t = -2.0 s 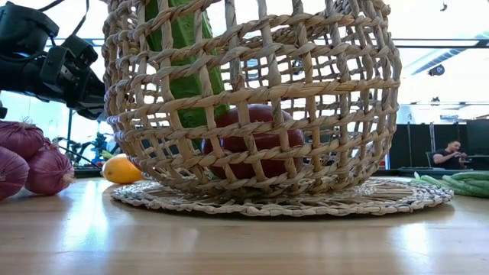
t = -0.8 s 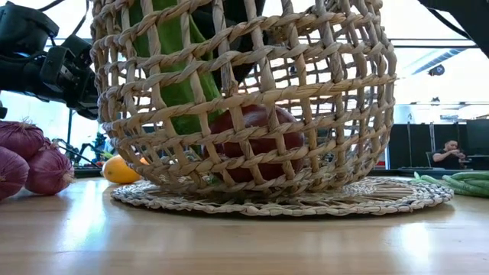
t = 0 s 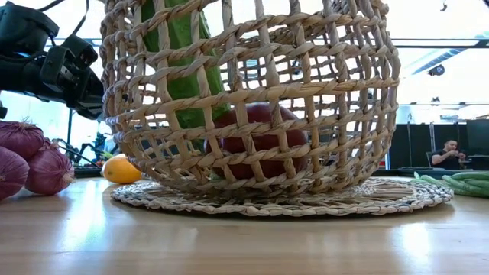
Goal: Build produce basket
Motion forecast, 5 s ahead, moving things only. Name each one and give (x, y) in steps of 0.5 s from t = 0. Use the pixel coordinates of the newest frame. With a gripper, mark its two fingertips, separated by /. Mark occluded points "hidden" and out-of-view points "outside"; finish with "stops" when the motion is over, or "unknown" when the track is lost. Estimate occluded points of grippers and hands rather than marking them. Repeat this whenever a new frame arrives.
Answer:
bunch of long green beans: (465, 184) (465, 184) (465, 184) (465, 184) (465, 184) (465, 184) (462, 183) (460, 179) (443, 106) (427, 52) (425, 71)

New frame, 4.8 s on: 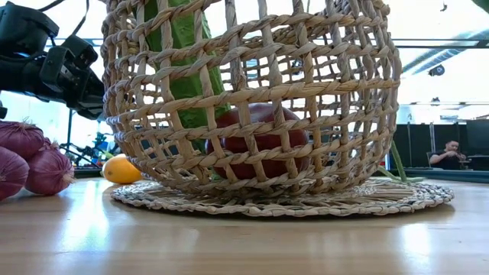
bunch of long green beans: (416, 50) (436, 115) (446, 160) (451, 166) (451, 171) (451, 172) (452, 164) (440, 113) (414, 55) (374, 31) (332, 28)
right gripper: outside (437, 76)/(449, 72) (458, 133)/(471, 131) (466, 116)/(481, 119) outside outside outside outside outside outside outside

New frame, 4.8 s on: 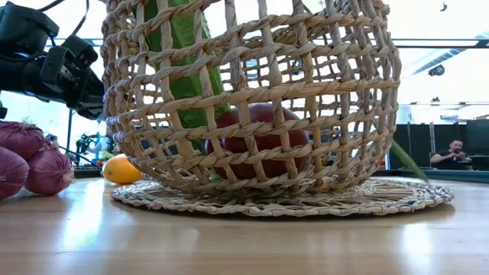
bunch of long green beans: (344, 27) (315, 30) (300, 49) (292, 57) (290, 59) (290, 61) (292, 55) (306, 40) (298, 60) (279, 53) (276, 57)
right gripper: outside outside (214, 47)/(231, 49) (219, 31)/(267, 13) outside outside outside outside outside outside outside

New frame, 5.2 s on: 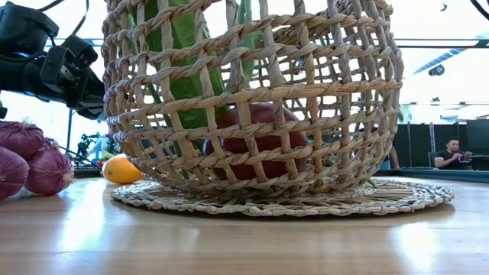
bunch of long green beans: (275, 58) (278, 68) (281, 81) (281, 82) (281, 82) (282, 82) (285, 84) (282, 86) (274, 82) stops
right gripper: outside outside outside outside outside outside outside (361, 25)/(373, 20) (307, 14)/(320, 11) (263, 14)/(281, 12) outside

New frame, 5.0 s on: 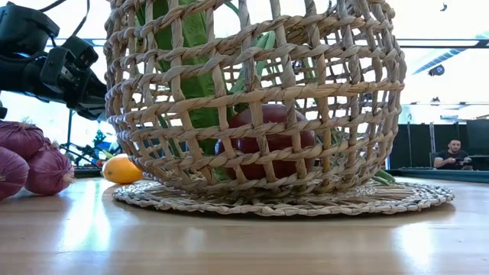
left gripper: (139, 122)/(142, 108) (139, 122)/(142, 108) (139, 122)/(142, 108) (139, 122)/(142, 108) (139, 122)/(142, 108) (139, 123)/(142, 108) (139, 126)/(142, 112) (139, 130)/(142, 116) (140, 135)/(143, 122) (140, 140)/(144, 128) (141, 144)/(144, 134)
right gripper: outside outside outside outside (188, 14)/(199, 11) (181, 28)/(194, 26) (166, 90)/(146, 87) (141, 138)/(97, 140) outside outside outside

